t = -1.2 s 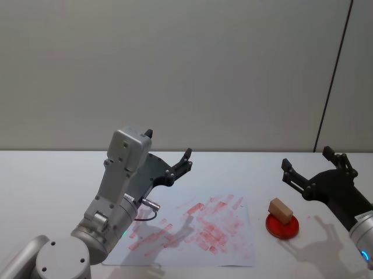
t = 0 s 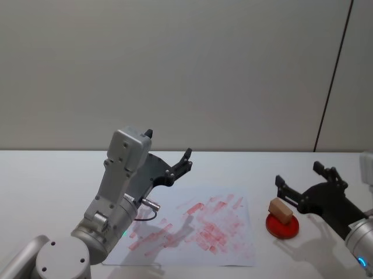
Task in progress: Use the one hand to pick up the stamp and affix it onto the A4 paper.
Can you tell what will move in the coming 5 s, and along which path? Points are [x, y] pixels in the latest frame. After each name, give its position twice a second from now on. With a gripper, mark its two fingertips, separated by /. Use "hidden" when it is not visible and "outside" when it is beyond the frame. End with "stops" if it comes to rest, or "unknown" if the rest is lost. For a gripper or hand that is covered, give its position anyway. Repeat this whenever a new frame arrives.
wooden block stamp: [280, 211] [280, 211] [280, 211] [280, 211] [280, 206] [260, 199] [239, 206] [230, 212] [234, 204] [238, 196] [244, 191]
robot's right gripper: [279, 180]/[315, 166] [271, 201]/[303, 185] [267, 213]/[296, 197] [272, 212]/[287, 203] [275, 204]/[281, 200] [255, 195]/[261, 191] [233, 204]/[239, 200] [223, 213]/[229, 208] [220, 216]/[226, 211] [221, 205]/[227, 201] [240, 186]/[247, 182]

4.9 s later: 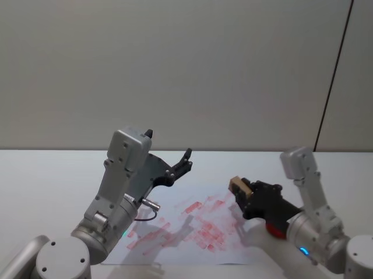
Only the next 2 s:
wooden block stamp: [241, 189] [258, 198] [275, 207] [280, 212] [280, 214]
robot's right gripper: [235, 187]/[242, 183] [258, 192]/[265, 188] [272, 204]/[279, 201] [276, 212]/[286, 206] [269, 206]/[293, 194]

